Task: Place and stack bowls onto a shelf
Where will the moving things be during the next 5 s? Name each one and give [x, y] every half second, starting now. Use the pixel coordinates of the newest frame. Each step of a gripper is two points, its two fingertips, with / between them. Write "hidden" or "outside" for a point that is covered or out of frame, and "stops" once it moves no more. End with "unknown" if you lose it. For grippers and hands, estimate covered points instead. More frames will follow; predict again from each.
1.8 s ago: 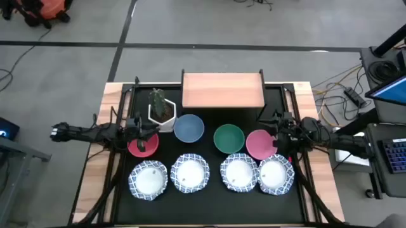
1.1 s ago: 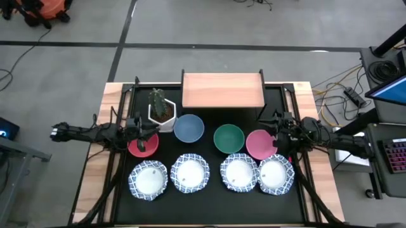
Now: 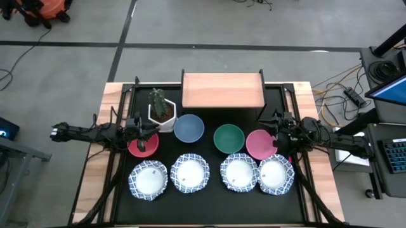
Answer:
left gripper: [160, 125]/[160, 129] [160, 125]/[160, 129] [160, 125]/[160, 129] [160, 125]/[160, 129] [160, 125]/[160, 129] [153, 119]/[153, 122] [145, 111]/[145, 114] [139, 107]/[139, 110] [148, 110]/[148, 117] [153, 111]/[153, 118] [152, 110]/[152, 117]
right gripper: [258, 122]/[258, 120] [258, 122]/[258, 120] [258, 122]/[258, 120] [258, 122]/[258, 120] [258, 122]/[258, 120] [257, 120]/[257, 117] [255, 117]/[255, 113] [236, 122]/[236, 119] [226, 125]/[226, 119] [226, 137]/[224, 129] [226, 140]/[227, 131]

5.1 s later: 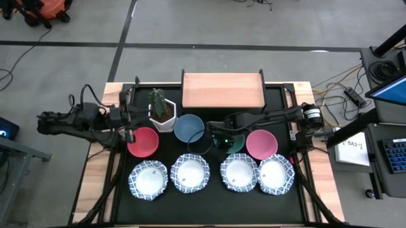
green bowl: [229, 139] [229, 139] [228, 139] [226, 139] [217, 117] [208, 92] [205, 86] [203, 87] [202, 86] [199, 86] [198, 86]
right gripper: [226, 141]/[227, 131] [222, 143]/[225, 134] [217, 145]/[221, 140] [217, 145]/[220, 141] [215, 125]/[217, 121] [211, 102]/[212, 98] [206, 97]/[207, 93] [204, 98]/[205, 94] [203, 96]/[204, 92] [200, 98]/[202, 90] [199, 98]/[201, 89]

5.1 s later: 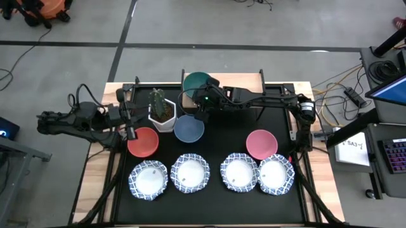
blue-and-white patterned plate: [190, 173] [190, 173] [190, 173] [190, 173] [190, 173] [190, 173] [190, 173] [190, 173] [193, 171] [201, 166] [210, 155]
left gripper: [151, 105]/[151, 113] [151, 105]/[151, 113] [154, 107]/[154, 115] [163, 110]/[163, 117] [173, 116]/[172, 124] [176, 130]/[174, 138] [177, 144]/[174, 151] [179, 158]/[174, 164] [183, 166]/[177, 170] [190, 163]/[186, 167] [199, 155]/[196, 158]
right gripper: [199, 98]/[200, 89] [202, 99]/[203, 89] [211, 111]/[211, 102] [224, 129]/[224, 121] [236, 127]/[236, 121] [244, 125]/[243, 119] [247, 128]/[244, 120] [250, 131]/[245, 120] [251, 133]/[247, 121] [250, 133]/[248, 123] [250, 134]/[250, 124]

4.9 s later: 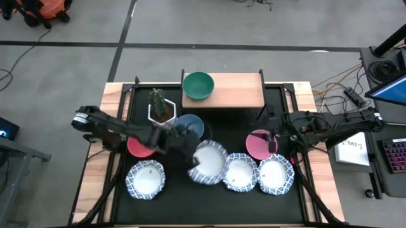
blue-and-white patterned plate: [207, 162] [221, 129] [234, 95] [242, 84] stops
left gripper: [196, 161]/[193, 164] [209, 130]/[207, 133] [222, 99]/[220, 102] [230, 88]/[228, 90] [232, 88]/[228, 92] [230, 94]/[226, 98] [227, 103]/[223, 108] [224, 112]/[221, 118] [203, 140]/[201, 147] [188, 136]/[186, 144] [186, 137]/[184, 142]
right gripper: [250, 134]/[249, 124] [250, 137]/[250, 126] [251, 140]/[251, 128] [252, 142]/[252, 129] [251, 142]/[251, 132] stops

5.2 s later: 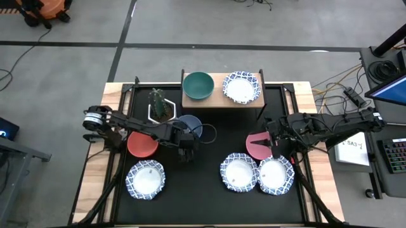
blue bowl: [187, 129] [195, 123] [195, 77] [194, 76] [197, 83] stops
left gripper: [185, 137]/[183, 141] [191, 133]/[190, 137] [193, 87]/[192, 91] [193, 86]/[192, 90] [196, 91]/[194, 96] [200, 88]/[197, 96] [210, 79]/[211, 89] [217, 79]/[218, 86] [216, 83]/[218, 90] [216, 85]/[217, 92] [215, 92]/[216, 99]

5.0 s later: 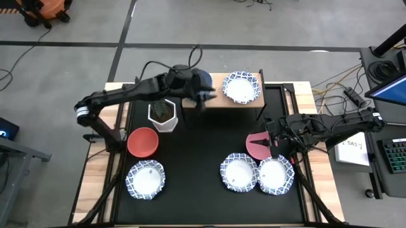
pink bowl: [261, 144] [261, 144] [261, 144] [261, 144] [260, 143] [246, 136] [217, 123] [205, 93] [202, 71] stops
left gripper: [216, 89]/[217, 96] [199, 136]/[195, 144] [189, 134]/[188, 142] [188, 129]/[187, 137] [189, 130]/[188, 137] [186, 128]/[186, 136] [178, 123]/[177, 130] [172, 119]/[171, 123] [168, 116]/[169, 118] stops
right gripper: [249, 142]/[249, 134] [246, 141]/[246, 134] [243, 149]/[243, 141] [248, 150]/[250, 142] [249, 151]/[252, 145] [241, 144]/[244, 141] [224, 131]/[225, 128] [214, 106]/[215, 103] [208, 84]/[209, 80] stops

